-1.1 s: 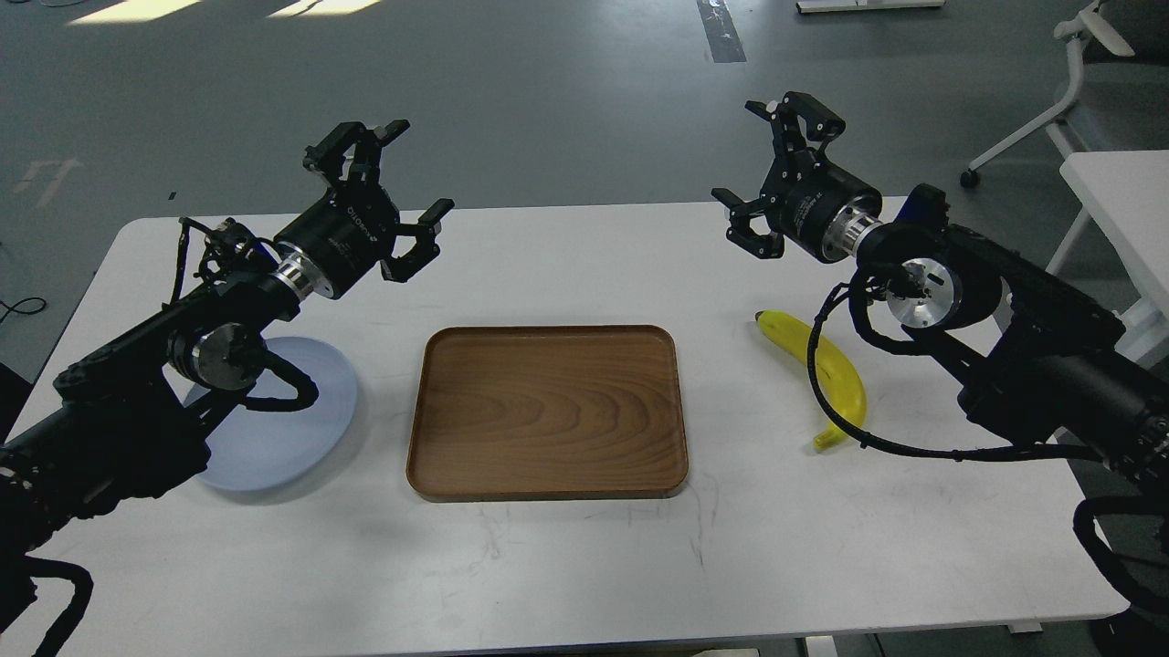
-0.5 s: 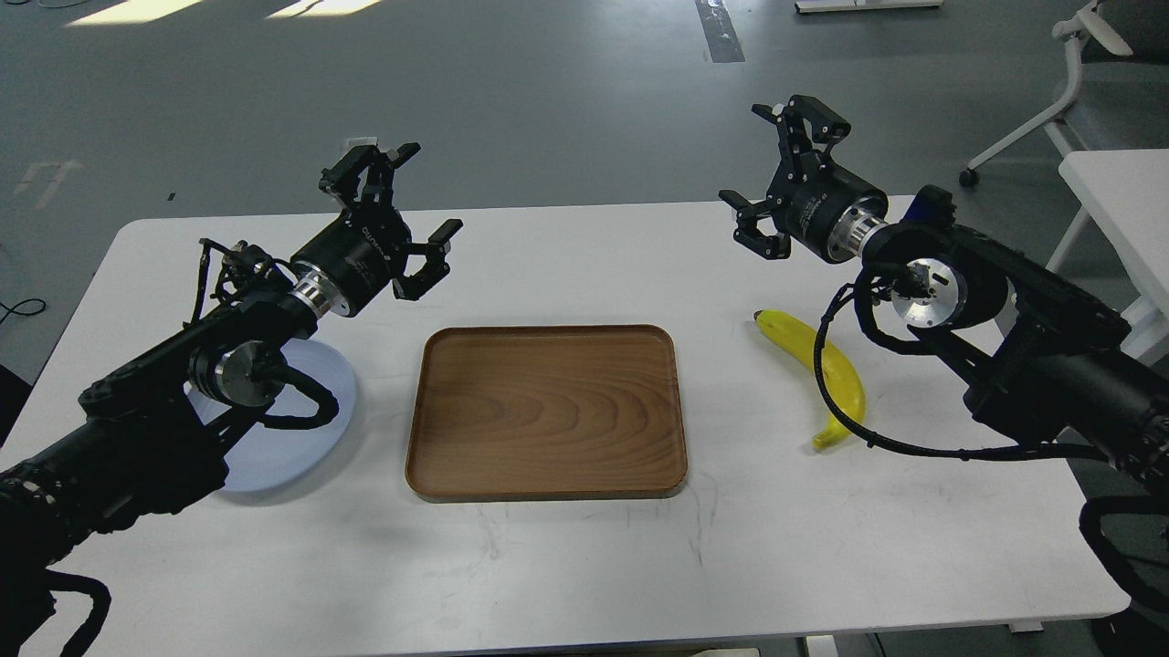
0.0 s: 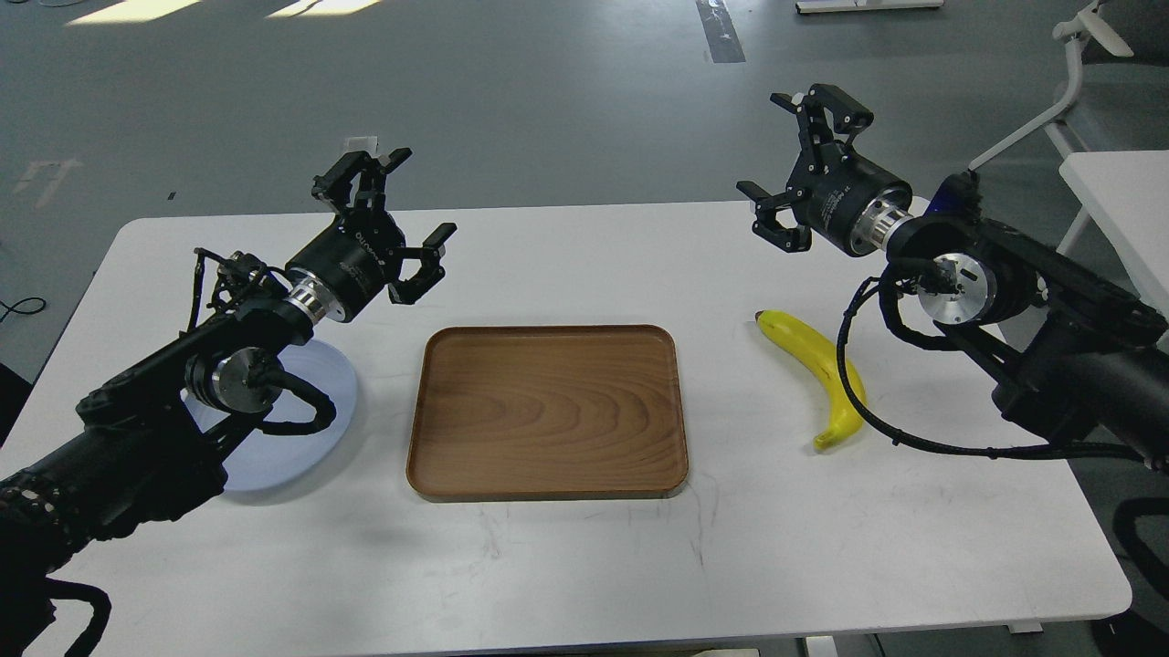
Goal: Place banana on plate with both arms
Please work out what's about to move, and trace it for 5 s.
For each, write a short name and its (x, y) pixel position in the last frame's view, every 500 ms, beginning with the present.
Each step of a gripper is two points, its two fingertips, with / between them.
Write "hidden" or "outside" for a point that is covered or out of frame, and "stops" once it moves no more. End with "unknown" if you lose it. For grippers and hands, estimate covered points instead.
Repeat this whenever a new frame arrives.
light blue plate: (269, 414) (269, 414) (269, 414) (269, 414) (269, 414) (269, 414) (269, 414) (264, 413) (248, 410) (345, 333) (561, 354)
robot's left gripper: (399, 146)/(445, 214) (396, 148)/(442, 215) (399, 152)/(444, 219) (341, 168)/(377, 231) (274, 148)/(242, 182) (247, 320)/(188, 320) (234, 377)/(172, 377) (219, 392)/(169, 393) (169, 411)/(169, 411) (282, 287)/(282, 287) (531, 325)/(531, 325)
robot's right gripper: (778, 99)/(744, 179) (772, 119)/(741, 198) (778, 120)/(748, 199) (787, 125)/(759, 203) (788, 145)/(762, 221) (788, 151)/(763, 228) (792, 155)/(767, 230) (796, 154)/(771, 229) (795, 154)/(770, 230) (795, 156)/(770, 232) (809, 151)/(784, 227)

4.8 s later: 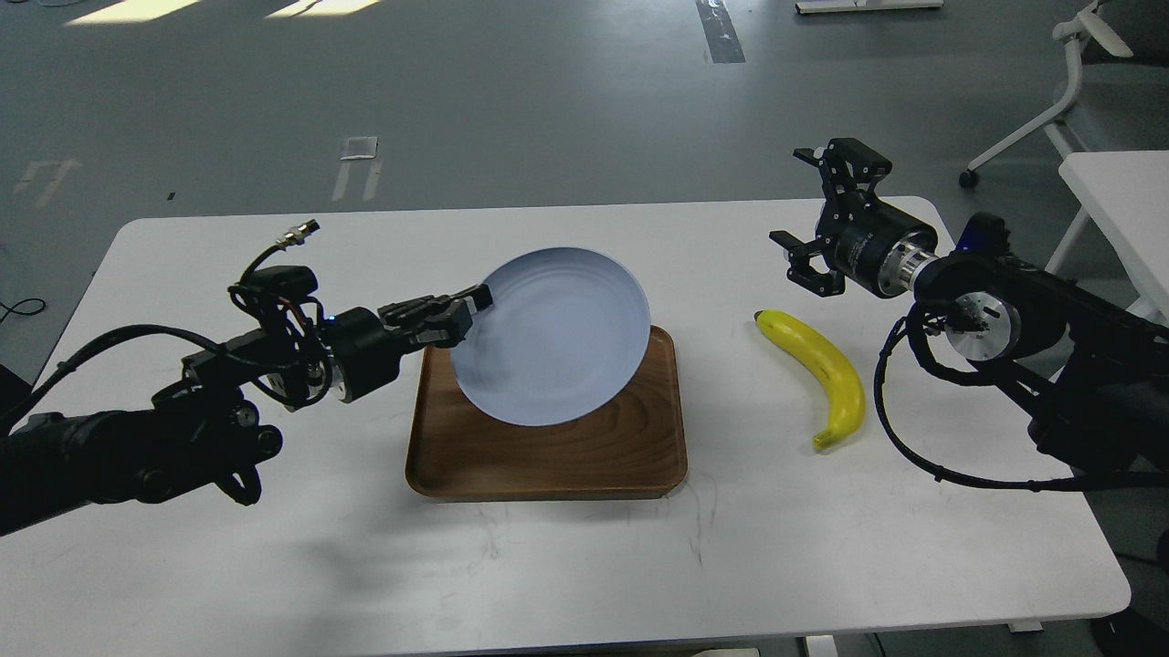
light blue plate: (550, 336) (588, 396) (551, 402) stops
yellow banana: (820, 374) (820, 374) (820, 374) (820, 374) (820, 374) (817, 373) (780, 368) (650, 356) (556, 360) (561, 382) (563, 389)
robot's left gripper: (491, 291)/(491, 291) (533, 343)/(533, 343) (509, 356)/(478, 348) (509, 251)/(465, 266) (398, 80)/(421, 152) (364, 77)/(393, 151) (367, 96)/(394, 168) (367, 99)/(393, 170) (348, 96)/(376, 168) (359, 103)/(385, 174) (347, 122)/(382, 193)
robot's right gripper: (801, 153)/(777, 229) (816, 148)/(790, 225) (815, 149)/(789, 226) (812, 158)/(817, 227) (829, 318)/(882, 306) (809, 356)/(837, 345) (801, 353)/(813, 346) (655, 307)/(665, 297) (540, 351)/(552, 338) (530, 374)/(574, 334) (701, 85)/(699, 162)

